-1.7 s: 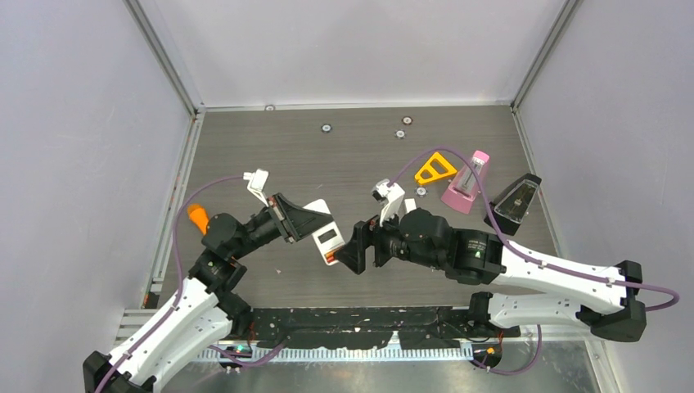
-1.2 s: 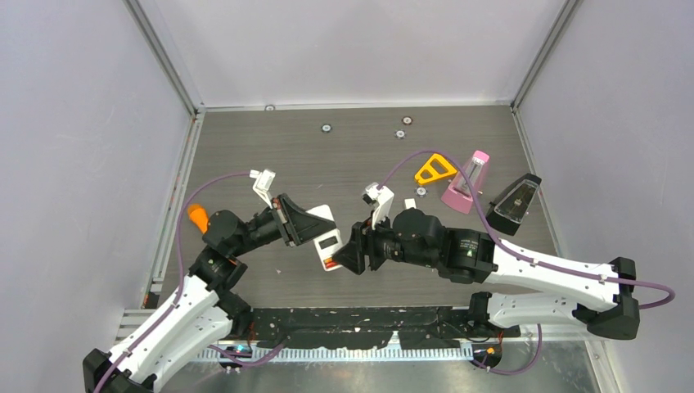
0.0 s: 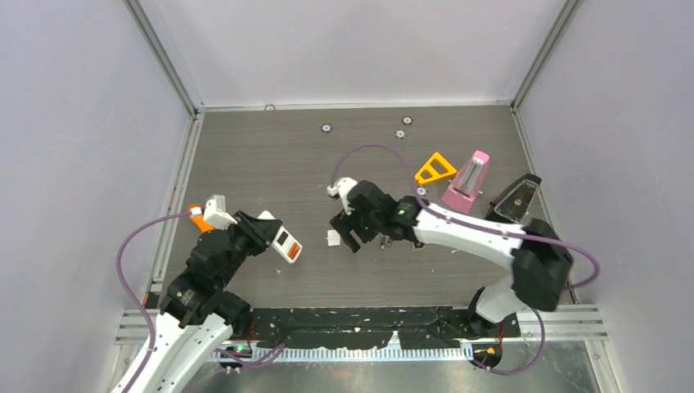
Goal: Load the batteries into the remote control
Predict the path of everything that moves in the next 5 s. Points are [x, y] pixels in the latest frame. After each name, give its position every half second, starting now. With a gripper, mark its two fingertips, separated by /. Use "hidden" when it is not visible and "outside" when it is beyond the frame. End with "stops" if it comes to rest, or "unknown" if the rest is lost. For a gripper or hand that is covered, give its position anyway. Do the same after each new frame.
white remote control: [280, 237] [269, 232] [255, 228] [253, 229] [250, 228] [243, 225] [240, 224] [240, 224] [246, 226] [257, 231] [257, 228]
robot's left gripper: [275, 222]/[278, 220] [263, 218]/[267, 216] [248, 215]/[252, 212] [247, 216]/[251, 213] [245, 216]/[249, 213] [236, 209]/[240, 207] [234, 209]/[238, 206] [234, 209]/[238, 206] [238, 212]/[242, 209] [251, 217]/[255, 214] [250, 214]/[254, 211]
robot's right gripper: [346, 242]/[365, 222] [342, 247]/[348, 221] [337, 248]/[340, 224] [337, 238]/[339, 230] [334, 234]/[340, 213] [335, 240]/[336, 215] [334, 240]/[330, 217] [332, 238]/[329, 226] [337, 240]/[337, 232] [338, 241]/[341, 218] [338, 240]/[336, 218]

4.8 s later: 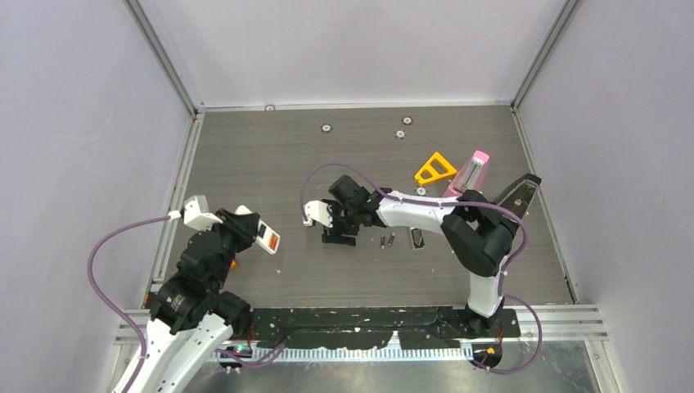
robot's right gripper: [338, 241]/[338, 218] [333, 235]/[331, 216] [330, 233]/[329, 226] [334, 237]/[333, 223] [322, 206]/[331, 198] [338, 209]/[340, 208] [336, 212]/[338, 211] [340, 229]/[342, 228] [344, 215]/[346, 214] [331, 216]/[333, 214] [334, 222]/[336, 220]

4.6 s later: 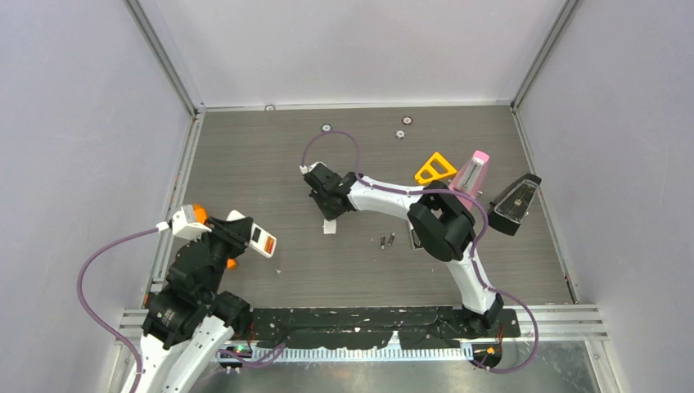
white remote control: [250, 233] [250, 233] [250, 233] [246, 233] [245, 232] [244, 233] [244, 234] [258, 234] [293, 232] [307, 231] [300, 228]
small white battery cover: [330, 226] [330, 234] [323, 240] hidden hidden hidden hidden hidden [338, 244] [334, 256] hidden
robot's left gripper: [245, 220]/[248, 217] [245, 220]/[249, 217] [245, 220]/[249, 217] [239, 217]/[242, 215] [238, 218]/[242, 216] [237, 218]/[241, 216] [237, 219]/[240, 216] [248, 221]/[252, 218] [299, 217]/[303, 216] [306, 215]/[309, 215] [301, 212]/[303, 212]
robot's right gripper: [329, 216]/[332, 215] [336, 227]/[339, 225] [338, 244]/[354, 233] [317, 247]/[345, 236] [315, 248]/[338, 239] [316, 246]/[335, 240] [318, 244]/[334, 238] [333, 245]/[348, 236] [341, 254]/[352, 238] [330, 263]/[341, 245] [312, 253]/[326, 236]

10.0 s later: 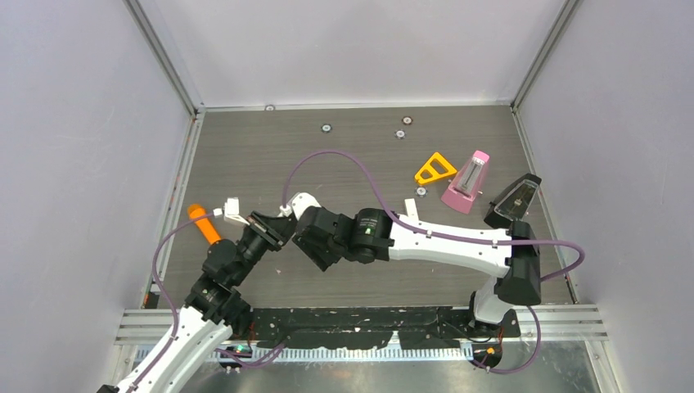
small white battery cover: hidden hidden [358, 276] [361, 277] [361, 277] hidden [361, 277] [361, 277] hidden [327, 267] hidden
robot's left gripper: [301, 217]/[303, 215] [304, 221]/[305, 219] [306, 223]/[307, 221] [301, 223]/[302, 221] [296, 225]/[298, 223] [292, 228]/[294, 226] [287, 227]/[289, 225] [286, 227]/[288, 225] [286, 227]/[288, 225] [293, 220]/[295, 219] [302, 216]/[304, 216]
robot's right gripper: [316, 257]/[329, 241] [318, 261]/[332, 244] [319, 262]/[335, 242] [327, 264]/[351, 246] [342, 288]/[359, 261] [342, 291]/[356, 262] [351, 291]/[365, 263] [356, 291]/[370, 266] [359, 284]/[369, 269] [341, 268]/[352, 252] [319, 264]/[331, 247]

